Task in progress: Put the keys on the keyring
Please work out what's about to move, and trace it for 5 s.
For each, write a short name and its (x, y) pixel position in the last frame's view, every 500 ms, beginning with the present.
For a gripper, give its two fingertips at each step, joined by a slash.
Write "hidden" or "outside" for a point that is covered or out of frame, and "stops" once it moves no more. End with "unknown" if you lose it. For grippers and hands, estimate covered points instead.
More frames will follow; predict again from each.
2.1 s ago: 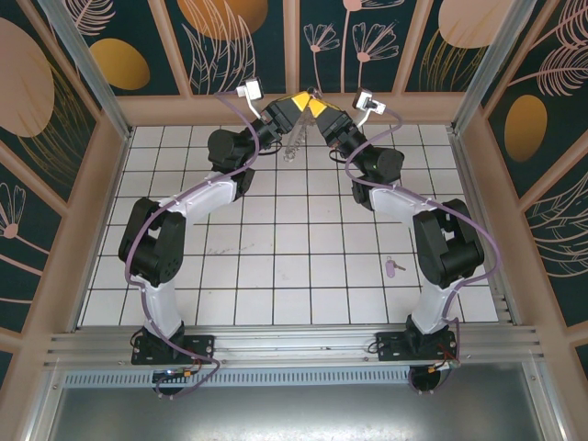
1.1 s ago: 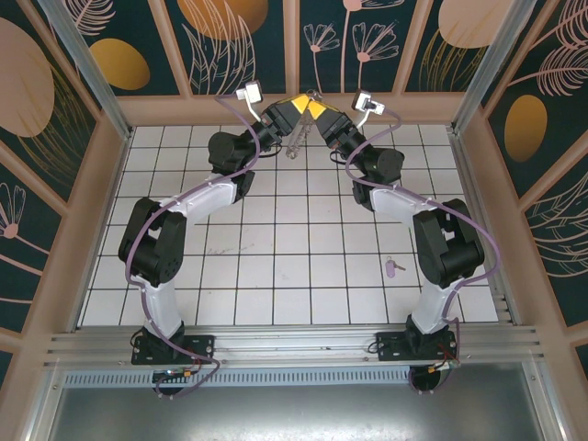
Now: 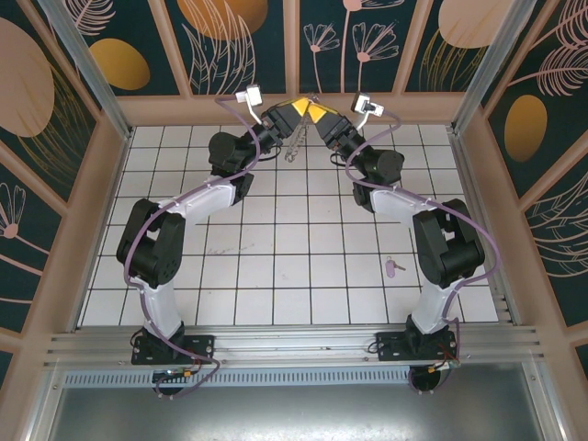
large metal keyring with small rings: (300, 130) (307, 140) (312, 153) (314, 159) (314, 160) (313, 156) (313, 158) (313, 158) (312, 158) (308, 159) (308, 164)
robot's left gripper: (305, 101)/(305, 101) (308, 110)/(308, 110) (314, 127)/(314, 127) (317, 134)/(317, 134) (318, 135)/(318, 135) (316, 131)/(316, 131) (316, 132)/(316, 132) (316, 132)/(316, 132) (316, 132)/(316, 132) (316, 132)/(316, 132) (311, 124)/(317, 131)
robot's right gripper: (312, 106)/(311, 104) (321, 109)/(322, 106) (344, 127)/(350, 123) (337, 148)/(341, 145) (328, 151)/(331, 148) (326, 147)/(329, 146) (328, 144)/(330, 142) (325, 142)/(327, 139) (322, 141)/(324, 139) stops

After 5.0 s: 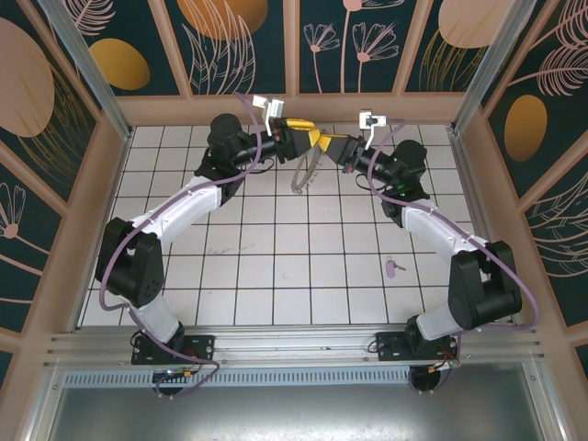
large metal keyring with small rings: (309, 162) (312, 162) (316, 161) (314, 166) (314, 159) (309, 163) (313, 161) (313, 163) (309, 165) (318, 174) (309, 180)
robot's left gripper: (312, 126)/(317, 132) (304, 121)/(309, 126) (308, 128)/(309, 130) (314, 133)/(314, 135) (315, 134)/(316, 136) (306, 129)/(309, 135) (309, 133)/(313, 138) (312, 134)/(313, 136) (313, 134)/(313, 134) (312, 142)/(312, 142) (311, 151)/(311, 151)
robot's right gripper: (320, 138)/(320, 137) (326, 137)/(326, 137) (328, 133)/(328, 133) (324, 134)/(324, 134) (323, 134)/(323, 133) (323, 133)/(323, 133) (322, 134)/(322, 134) (320, 134)/(320, 134) (320, 133)/(320, 133) (321, 138)/(327, 135) (323, 146)/(336, 147)

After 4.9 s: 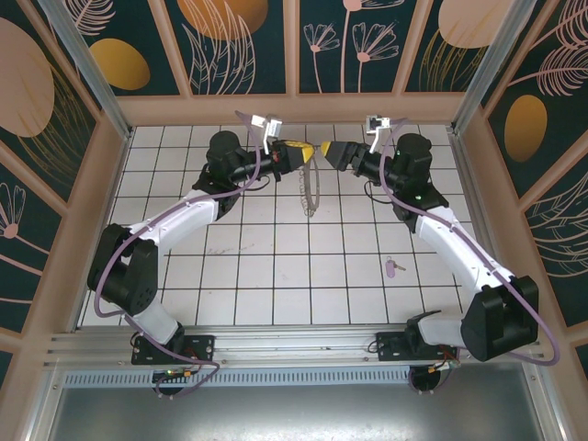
large metal keyring with small rings: (310, 180) (308, 182) (314, 181) (318, 184) (313, 192) (316, 196) stops
robot's left gripper: (311, 149)/(311, 149) (311, 158)/(311, 158) (314, 155)/(314, 155) (315, 159)/(315, 159) (312, 166)/(312, 166) (314, 169)/(314, 169) (317, 168)/(317, 168) stops
robot's right gripper: (323, 145)/(336, 146) (324, 154)/(339, 158) (326, 142)/(342, 146) (329, 150)/(345, 154) (334, 164)/(350, 166) (344, 165)/(349, 163) (333, 176)/(334, 173) (326, 174)/(328, 170) (324, 168)/(325, 164) stops

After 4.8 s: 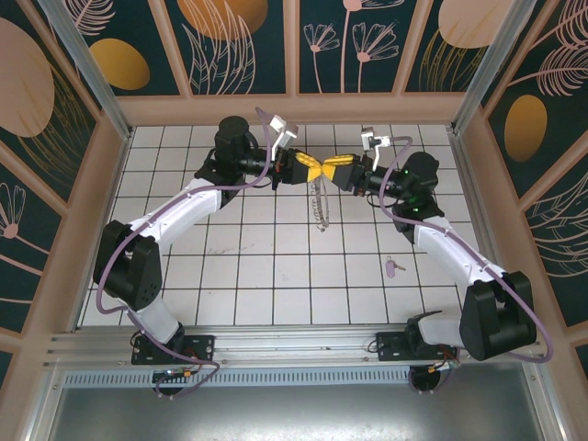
large metal keyring with small rings: (320, 198) (317, 195) (314, 193) (318, 191) (323, 188) (325, 186) (324, 184) (323, 183) (321, 184) (319, 186) (317, 187)
robot's left gripper: (320, 170)/(320, 170) (320, 170)/(320, 170) (321, 167)/(321, 170) (314, 155)/(315, 161) (321, 158)/(321, 163) (322, 158)/(322, 162) (323, 157)/(322, 162) (324, 154)/(323, 161) (313, 144)/(313, 152) (323, 153)/(322, 160) (324, 154)/(324, 156)
robot's right gripper: (323, 166)/(325, 163) (325, 169)/(325, 167) (325, 168)/(325, 168) (330, 163)/(330, 163) (333, 152)/(333, 152) stops

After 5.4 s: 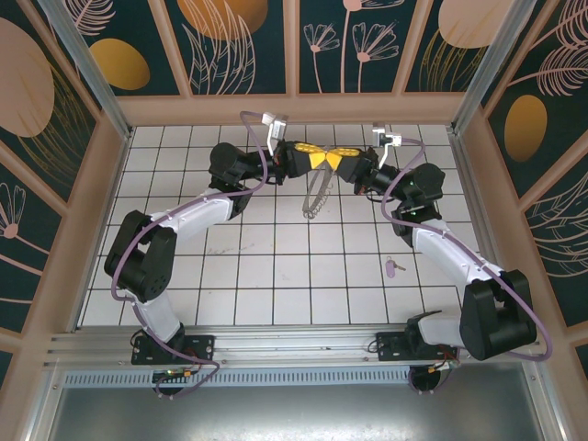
large metal keyring with small rings: (319, 186) (318, 185) (318, 184) (319, 182) (319, 185) (320, 194) (324, 203) stops
robot's left gripper: (324, 155)/(324, 155) (323, 155)/(323, 157) (324, 160)/(324, 160) (317, 154)/(317, 154) (311, 160)/(312, 161) (314, 167)/(314, 167) (323, 173)/(323, 174) stops
robot's right gripper: (329, 154)/(329, 154) (329, 154)/(329, 154) (342, 146)/(351, 141) (374, 164)/(396, 173) (374, 179)/(400, 192) (356, 170)/(368, 170) (340, 175)/(341, 174) (330, 175)/(331, 172) (329, 177)/(331, 174) (341, 175)/(353, 168) (367, 179)/(395, 187)

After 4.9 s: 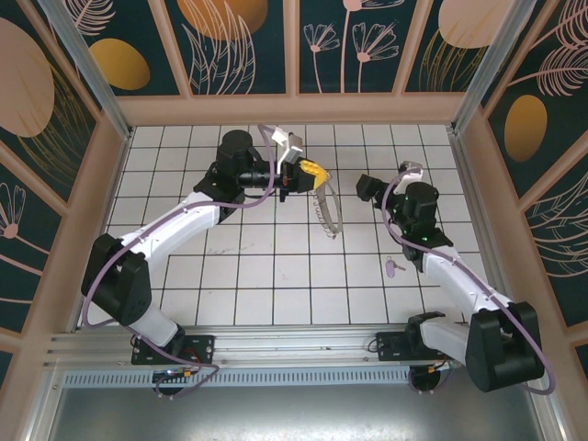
robot's right gripper: (364, 175)/(391, 182) (372, 179)/(401, 189) (376, 154)/(405, 172) (360, 161)/(389, 171) (336, 175)/(358, 177) (361, 171)/(371, 171) (343, 175)/(345, 173) (337, 177)/(340, 174) (333, 174)/(334, 171) (330, 173)/(331, 171) (329, 171)/(330, 168)

